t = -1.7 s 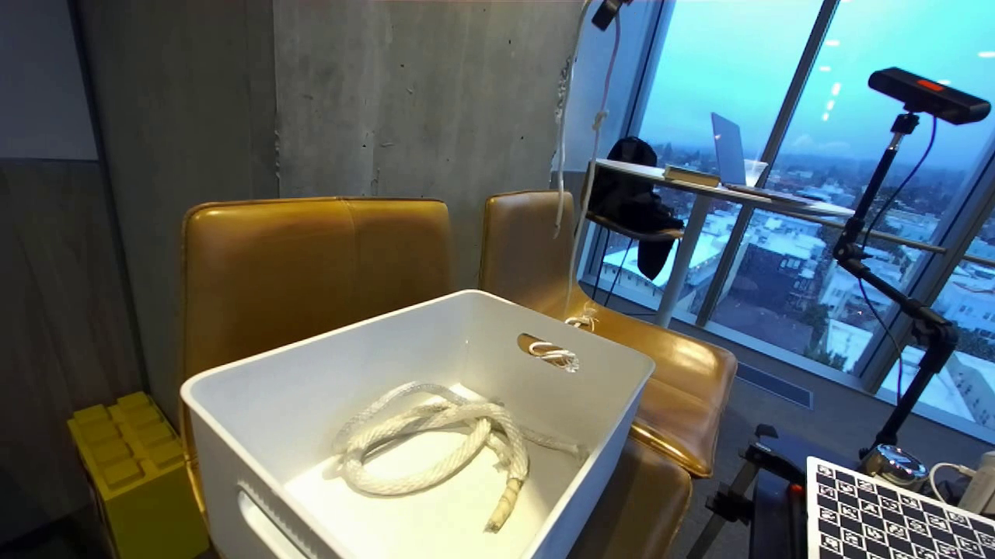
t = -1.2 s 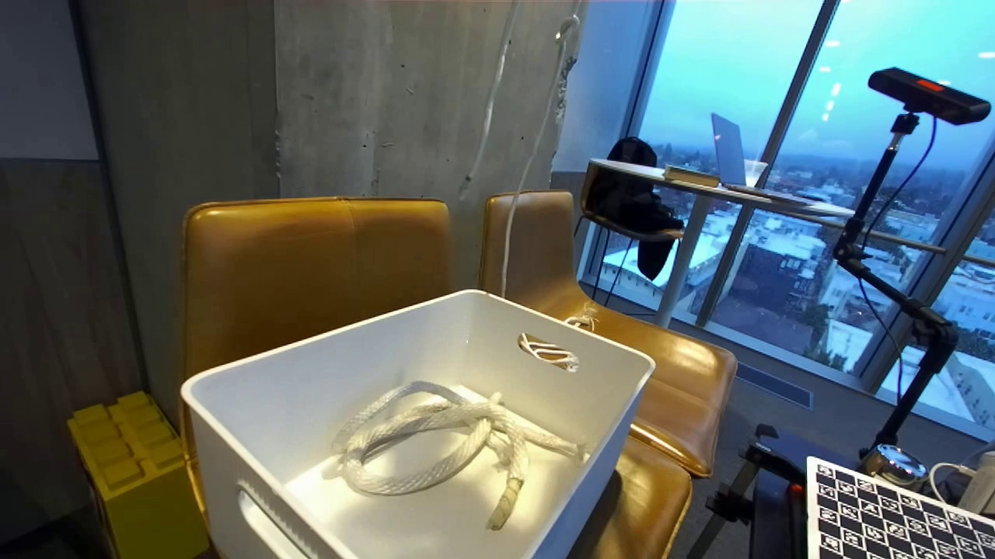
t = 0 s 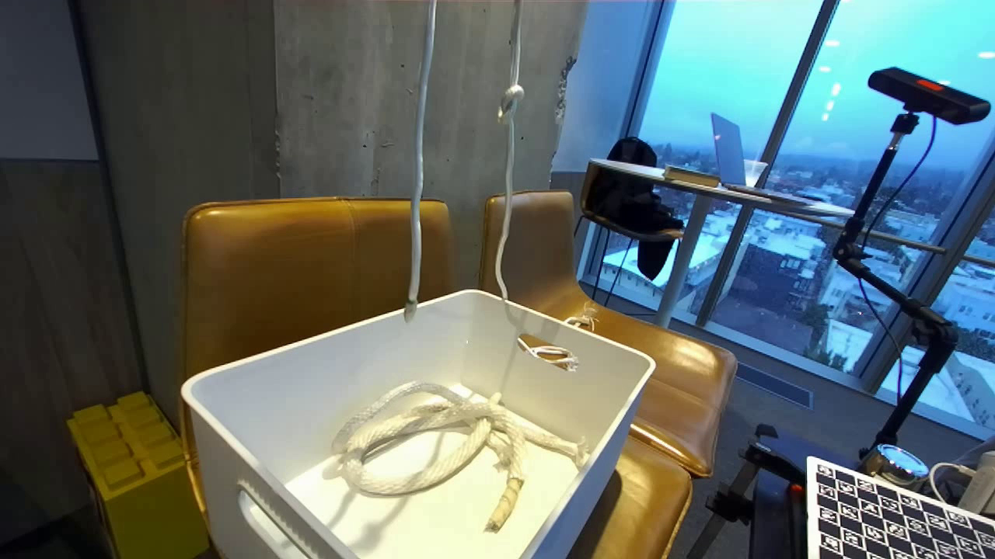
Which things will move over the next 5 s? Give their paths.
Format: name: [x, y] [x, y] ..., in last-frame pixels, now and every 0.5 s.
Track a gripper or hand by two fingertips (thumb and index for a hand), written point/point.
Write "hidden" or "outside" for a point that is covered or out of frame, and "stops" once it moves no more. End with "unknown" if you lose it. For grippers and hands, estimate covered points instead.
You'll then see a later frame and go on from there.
long thin white rope: [470, 168] [462, 390] [460, 443] stops
human hand: outside outside outside outside [986, 290]/[989, 312] [987, 288]/[989, 316] [990, 324]/[989, 343] [990, 331]/[989, 351] stops
gripper: outside [517, 79]/[518, 85] [596, 153]/[597, 176] [648, 199]/[651, 219] [638, 225]/[646, 244] [600, 247]/[617, 271] [556, 236]/[579, 268] [536, 269]/[560, 307] [512, 292]/[539, 333] [514, 294]/[542, 334] [509, 282]/[535, 322]

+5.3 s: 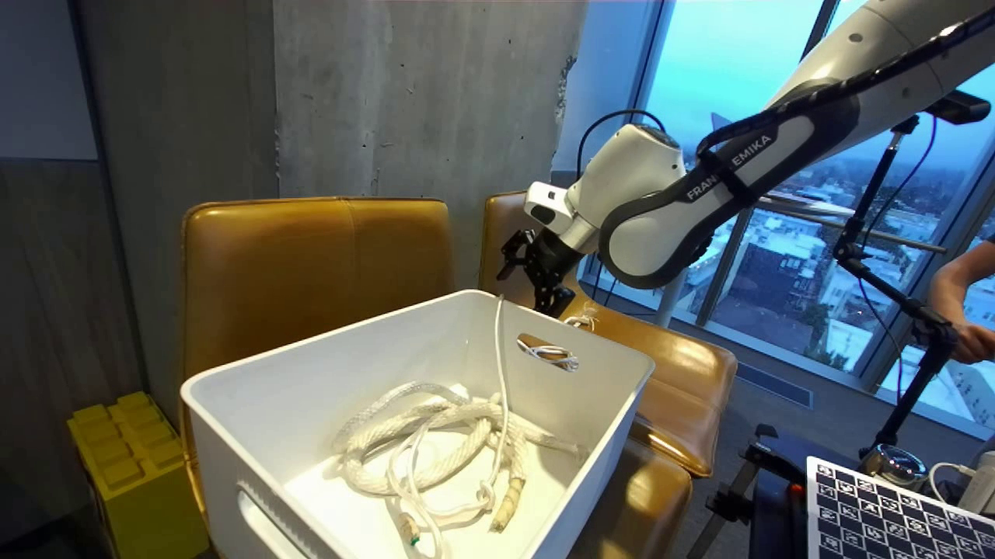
gripper: [502, 281]/[526, 320] [493, 283]/[517, 322] [490, 298]/[502, 317] [491, 317]/[492, 318] [481, 315]/[494, 337] [465, 296]/[490, 337] [478, 288]/[505, 328] [486, 298]/[514, 338] [473, 313]/[502, 352] [480, 326]/[491, 341] [492, 295]/[493, 296]

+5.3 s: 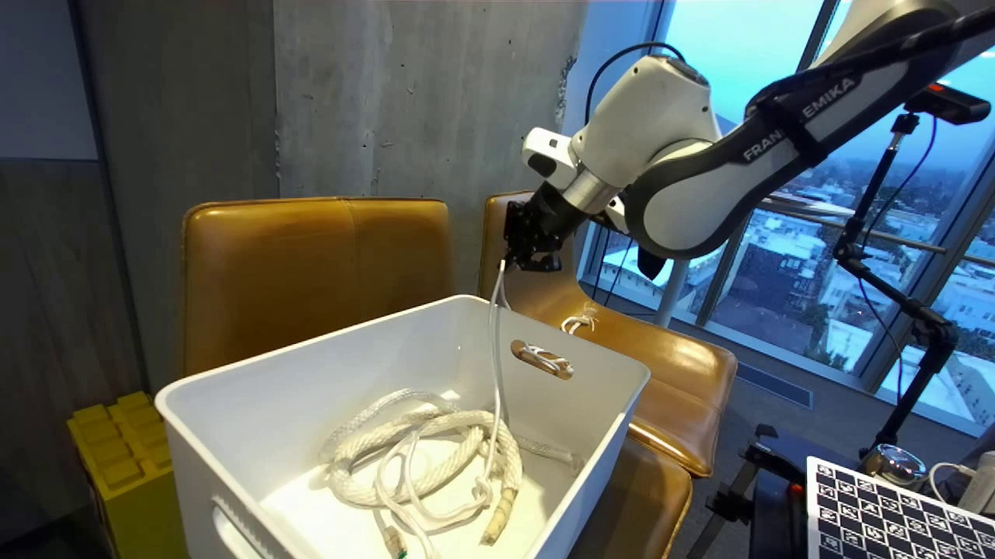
long thin white rope: [457, 425] [454, 364] [413, 298] [329, 282] [352, 308] [461, 345] [471, 426] [462, 486] stops
gripper: [503, 269]/[504, 271] [483, 169]/[484, 171] outside outside outside [534, 124]/[535, 127] [545, 139]/[550, 151] [568, 144]/[584, 183] [600, 185]/[621, 233] [594, 237]/[609, 281] [555, 270]/[564, 311]

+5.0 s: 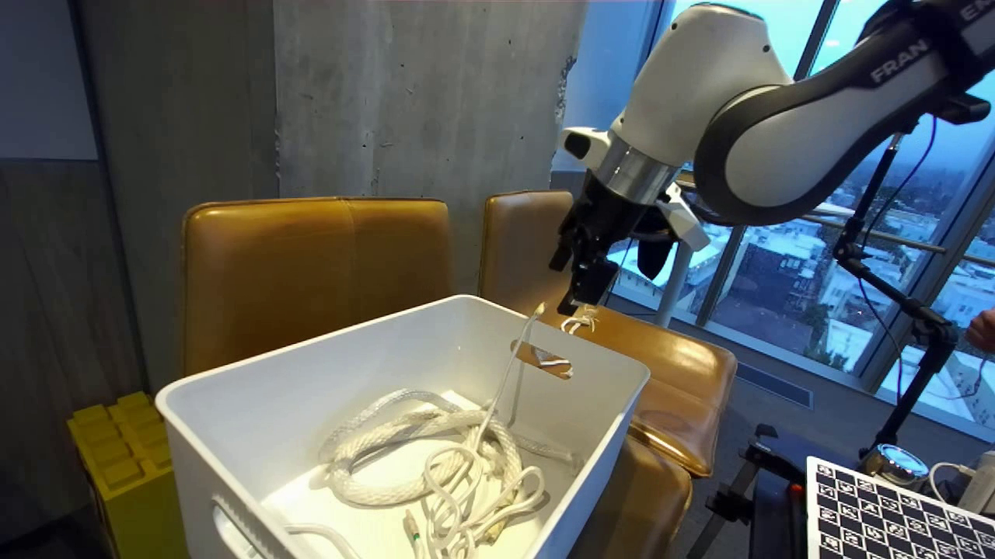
long thin white rope: [463, 486] [461, 486] [458, 484] [454, 481] [448, 476] [441, 475] [441, 495] stops
gripper: [555, 270]/[564, 311] [524, 283]/[529, 322] [508, 302]/[510, 319] [503, 301]/[503, 304] [473, 257]/[473, 260] [456, 280]/[457, 286] [489, 253]/[498, 289] [569, 230]/[584, 275] [619, 243]/[630, 278] [610, 286]/[621, 322] [599, 316]/[619, 348]

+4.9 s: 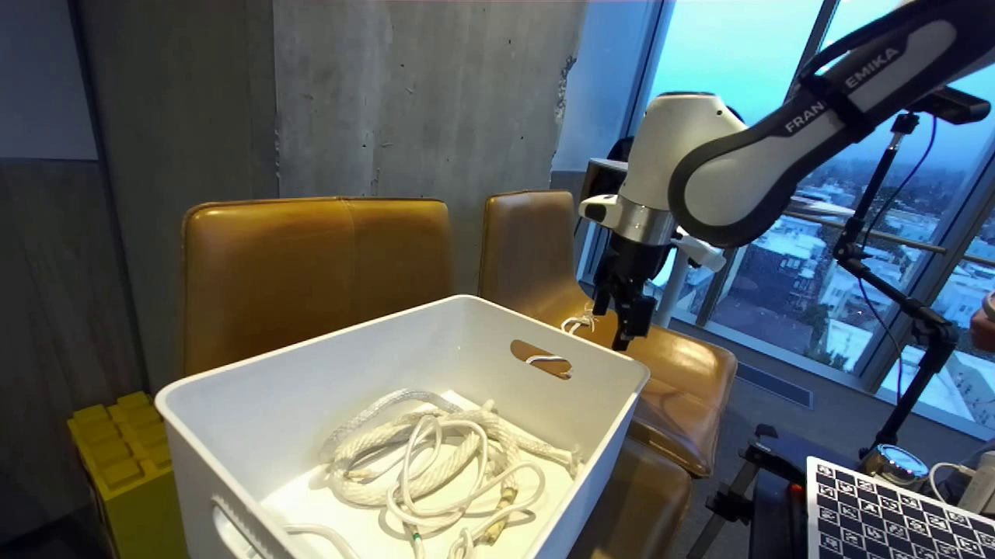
short frayed white rope: hidden hidden hidden hidden hidden hidden hidden hidden [570, 290] [559, 196] [568, 173]
human hand: [989, 309]/[987, 339] [986, 308]/[987, 341] [989, 318]/[989, 356] [988, 334]/[988, 367] [987, 348]/[987, 378] [989, 345]/[989, 375] [992, 334]/[990, 360] outside outside outside outside
gripper: [599, 314]/[617, 347] [591, 307]/[624, 333] [596, 322]/[635, 345] [584, 336]/[624, 360] [566, 353]/[607, 376] [573, 369]/[597, 383] [590, 371]/[591, 372] [595, 337]/[596, 338] [581, 229]/[582, 230] [587, 69]/[588, 70] outside

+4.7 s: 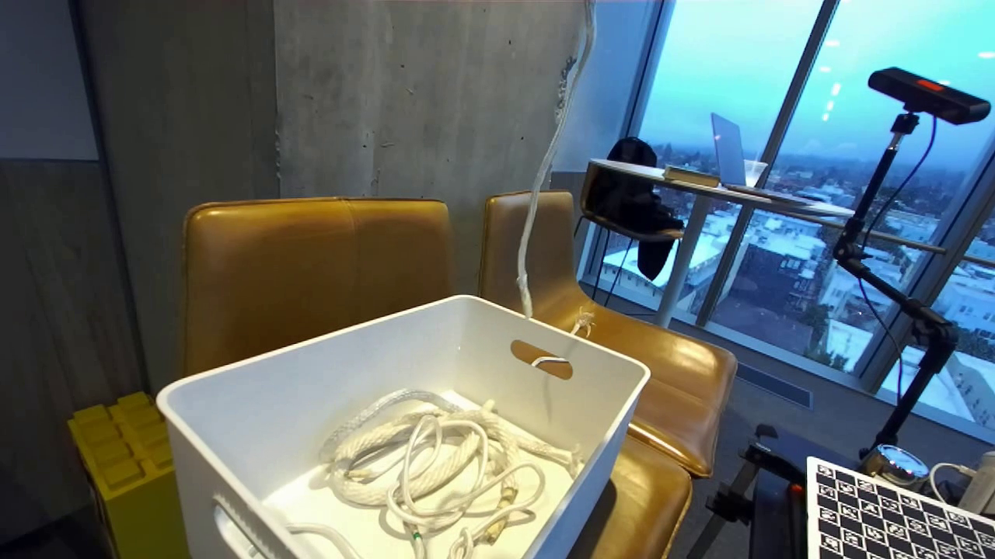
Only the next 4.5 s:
short frayed white rope: [550, 152] [584, 191] [613, 235] [616, 270] [584, 345] [562, 448] stops
human hand: outside outside outside outside outside outside outside [989, 311]/[979, 339] [985, 323]/[973, 351] [983, 328]/[969, 356]
gripper: outside [602, 57]/[604, 58] [640, 158]/[641, 159] [632, 172]/[633, 173] [597, 197]/[604, 203] [597, 189]/[624, 213] [634, 221]/[664, 252] [644, 266]/[666, 295] [620, 296]/[636, 325] [605, 326]/[618, 356]

